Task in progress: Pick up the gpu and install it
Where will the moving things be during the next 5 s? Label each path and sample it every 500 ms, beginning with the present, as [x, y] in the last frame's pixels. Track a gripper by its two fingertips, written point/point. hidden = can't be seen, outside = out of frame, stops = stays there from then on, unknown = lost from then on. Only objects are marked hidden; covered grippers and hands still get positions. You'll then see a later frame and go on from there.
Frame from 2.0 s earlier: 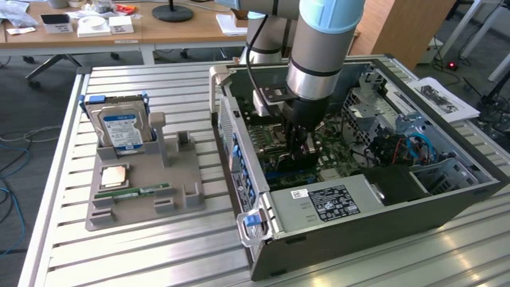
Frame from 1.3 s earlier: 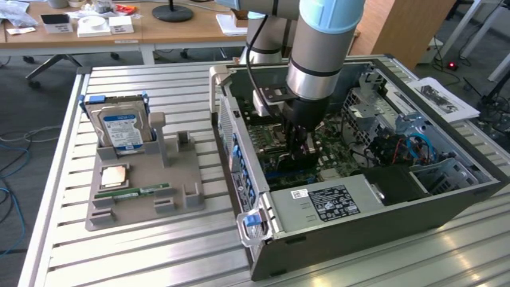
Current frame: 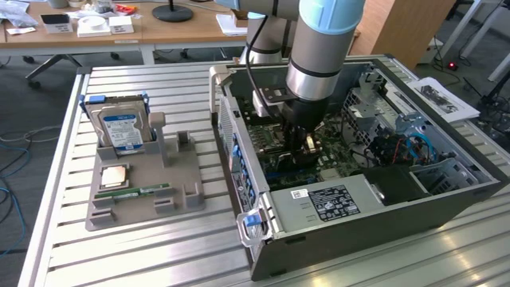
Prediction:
gripper: [287, 153]/[293, 167] [287, 152]/[293, 166] [288, 150]/[294, 164] [289, 147]/[295, 161] [290, 142]/[297, 156] [292, 136]/[299, 150] [293, 131]/[300, 145] stops

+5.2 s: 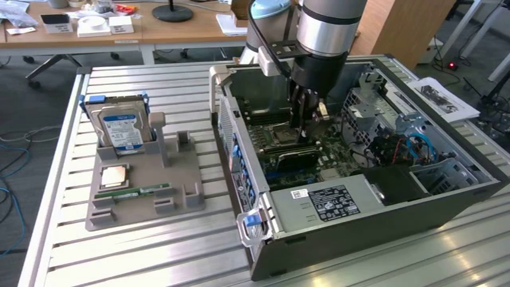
gripper: [294, 128]/[301, 142] [295, 130]/[300, 140] [297, 133]/[298, 137] [298, 135]/[298, 135] [298, 135]/[298, 135] [295, 133]/[295, 134] [293, 134]/[294, 134] [292, 137]/[292, 138] [291, 139]/[291, 139] [291, 142]/[291, 142] [289, 144]/[289, 144]

